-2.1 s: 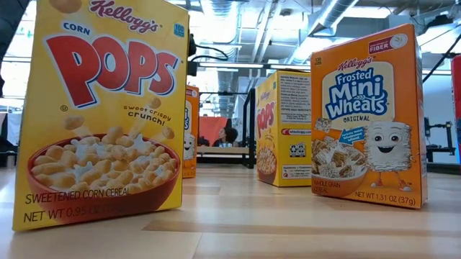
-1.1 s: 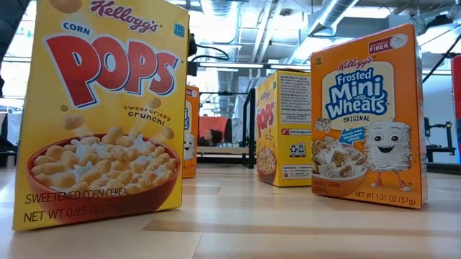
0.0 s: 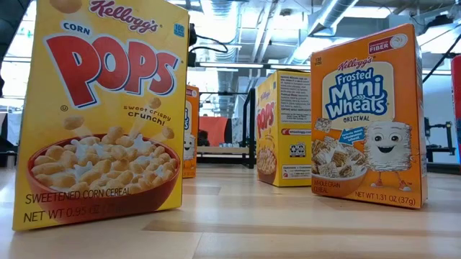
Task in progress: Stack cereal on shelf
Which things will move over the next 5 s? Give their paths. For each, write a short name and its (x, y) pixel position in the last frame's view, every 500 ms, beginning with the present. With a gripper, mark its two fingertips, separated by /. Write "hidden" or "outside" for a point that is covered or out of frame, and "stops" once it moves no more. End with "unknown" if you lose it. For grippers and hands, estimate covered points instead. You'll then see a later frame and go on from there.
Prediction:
black robot gripper: (179, 95)/(171, 95) (177, 46)/(170, 48) (233, 17)/(228, 19) (287, 47)/(280, 49) (306, 72)/(292, 75) (314, 89)/(296, 93) (311, 93)/(297, 96) (308, 96)/(298, 99) (306, 95)/(299, 97) (292, 58)/(285, 60) (252, 19)/(247, 21)

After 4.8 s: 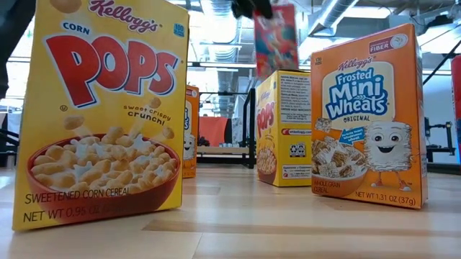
red Froot Loops box: (277, 42) (229, 40) (225, 80) (227, 105) (228, 118) (227, 117) (227, 116) (226, 115) (223, 116) (221, 120) (219, 125)
black robot gripper: (271, 17)/(265, 19) (225, 22)/(220, 24) (224, 64)/(219, 65) (226, 90)/(221, 90) (227, 103)/(222, 103) (226, 102)/(221, 102) (225, 101)/(220, 101) (224, 101)/(219, 101) (222, 102)/(217, 102) (222, 105)/(216, 104) (225, 107)/(218, 104)

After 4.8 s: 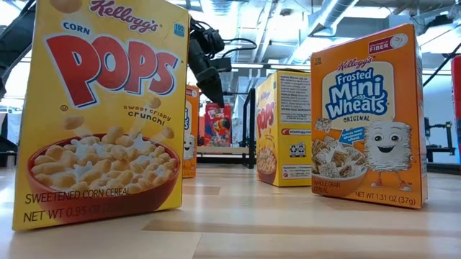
black robot gripper: (223, 107)/(216, 104) (227, 106)/(220, 104) (229, 106)/(222, 103) (229, 105)/(223, 103) (230, 101)/(224, 99) (217, 66)/(211, 64) (196, 51)/(189, 50) (173, 42)/(166, 43) (162, 76)/(155, 76) stops

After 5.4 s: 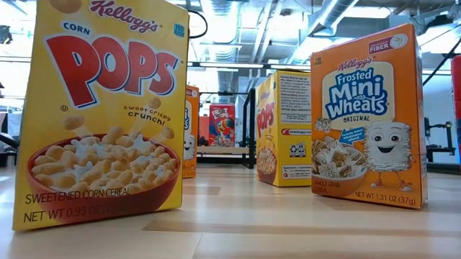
black robot gripper: (159, 77)/(152, 77) (162, 83)/(155, 83) (164, 85)/(156, 85) (164, 84)/(157, 84) (164, 83)/(157, 83) (163, 75)/(155, 75) (160, 62)/(152, 62) (168, 40)/(161, 41) (201, 15)/(194, 18) (307, 14)/(297, 16) (346, 14)/(328, 20)

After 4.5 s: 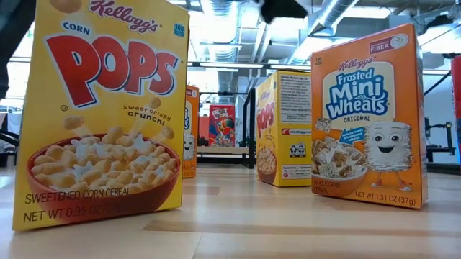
red Froot Loops box: (460, 117) (460, 117) (460, 117) (460, 117) (460, 117) (460, 117) (460, 117) (460, 117) (459, 118) (441, 104) (364, 24)
black robot gripper: (307, 14)/(297, 16) (346, 14)/(328, 20) (386, 14)/(358, 24) (429, 27)/(382, 40) (449, 42)/(416, 52) (460, 58)/(441, 65) (460, 65)/(451, 73) (460, 70)/(460, 75) (460, 73)/(460, 76) (460, 75)/(456, 78) outside

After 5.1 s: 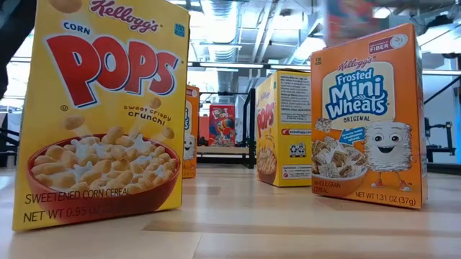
red Froot Loops box: (349, 9) (295, 31) (242, 54) (222, 77) (225, 99) (222, 108) (218, 110) (220, 112) (220, 115) (220, 118) (220, 120)
black robot gripper: outside outside (215, 39)/(210, 41) (218, 53)/(212, 55) (221, 77)/(215, 79) (218, 86)/(212, 88) (214, 89)/(208, 90) (216, 92)/(210, 93) (216, 94)/(211, 95) (217, 96)/(211, 98) (217, 99)/(212, 100)

